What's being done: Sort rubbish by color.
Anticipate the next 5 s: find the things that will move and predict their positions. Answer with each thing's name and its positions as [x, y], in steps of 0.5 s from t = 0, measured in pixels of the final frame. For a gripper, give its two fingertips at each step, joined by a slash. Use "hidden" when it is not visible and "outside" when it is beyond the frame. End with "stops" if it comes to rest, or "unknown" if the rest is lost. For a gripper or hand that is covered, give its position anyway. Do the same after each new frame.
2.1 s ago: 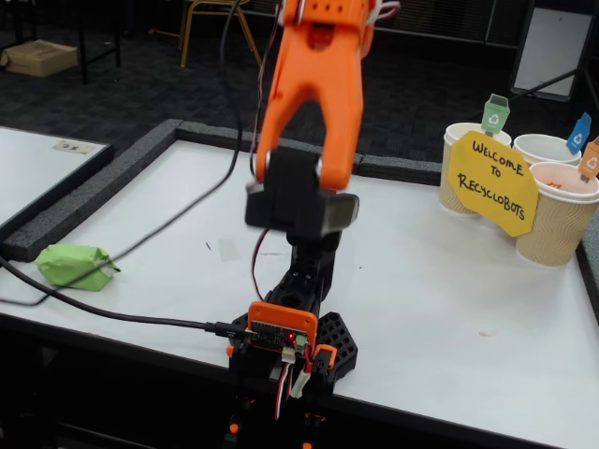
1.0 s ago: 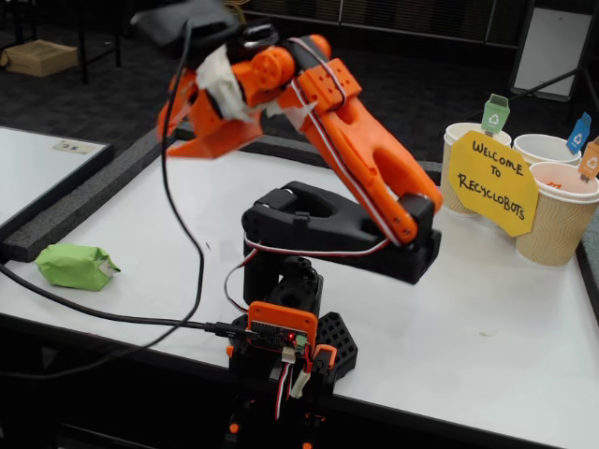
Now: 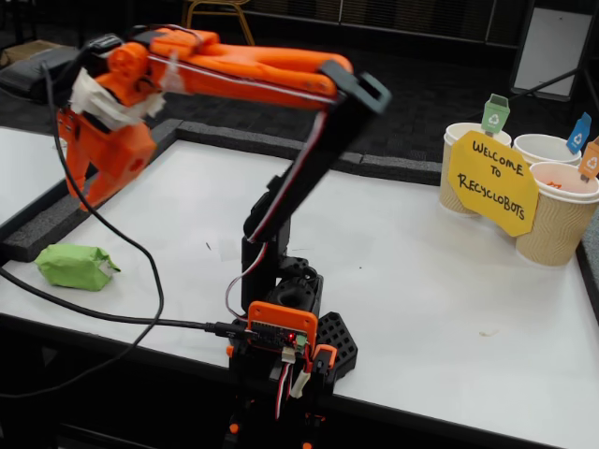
crumpled green paper: [77, 267] [77, 267] [77, 267] [77, 267] [77, 267] [83, 256] [87, 252] [103, 194] [157, 68] [251, 31] [308, 44]
gripper: [83, 210]/[83, 210] [102, 247]/[102, 245] [53, 253]/[53, 243] [42, 240]/[46, 222] [54, 274]/[61, 257] [85, 283]/[94, 268] [88, 275]/[91, 271] [104, 221]/[106, 217] [157, 90]/[159, 84] [255, 49]/[257, 42] [376, 71]/[379, 64]

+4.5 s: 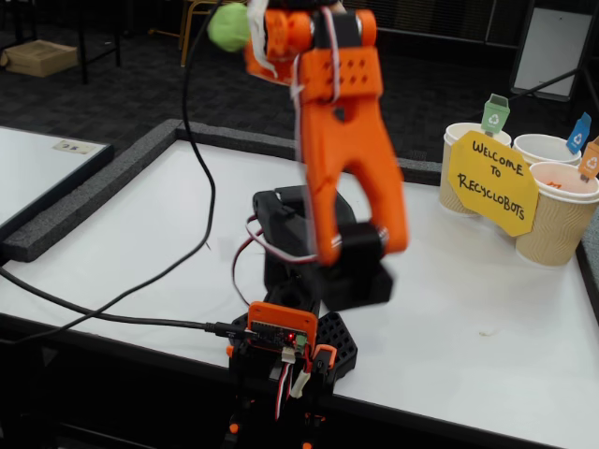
crumpled green paper: [251, 31] [308, 44] [366, 56] [423, 69] [431, 93] [443, 94] [464, 93] [483, 95] [482, 101] hidden hidden
gripper: [255, 49]/[257, 42] [376, 71]/[379, 64] [413, 89]/[416, 82] [427, 89]/[430, 83] [432, 112]/[436, 106] [444, 112]/[448, 107] [469, 106]/[473, 101] [488, 110]/[492, 105] [486, 115]/[493, 106] [484, 119]/[496, 104] [432, 82]/[440, 70]

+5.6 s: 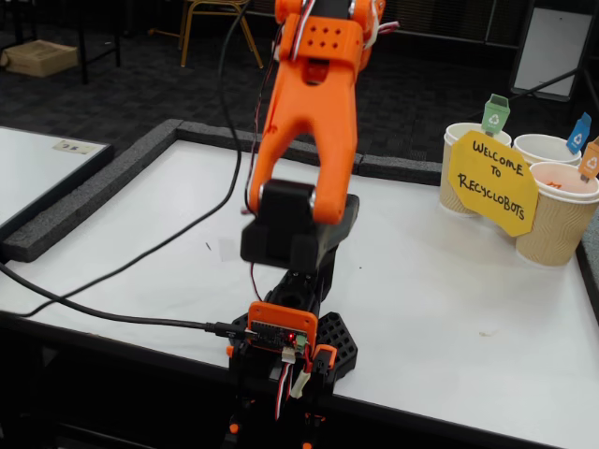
gripper: [355, 68]/[360, 55] [277, 75]/[279, 63] [216, 128]/[214, 120] [179, 176]/[175, 170] [163, 188]/[156, 182] [237, 148]/[236, 141] [373, 144]/[379, 136] [433, 182]/[441, 177] [470, 224]/[470, 224] [497, 277]/[497, 277] [488, 256]/[496, 255]

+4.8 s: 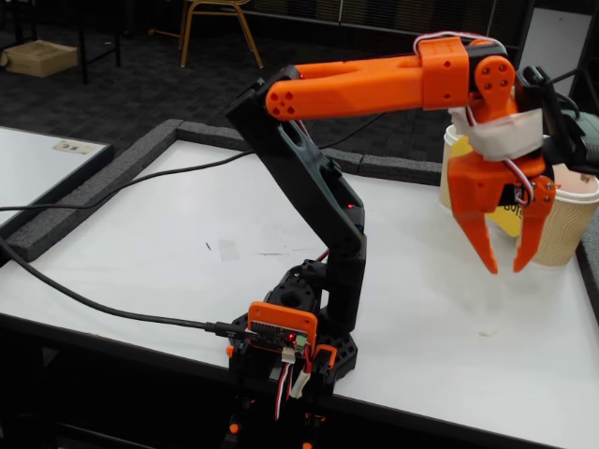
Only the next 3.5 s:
gripper: [496, 273]/[497, 273] [464, 233]/[472, 231] [365, 174]/[368, 169] [342, 165]/[345, 159] [354, 187]/[357, 180] [346, 226]/[350, 220] [341, 238]/[344, 230] [342, 239]/[345, 229]

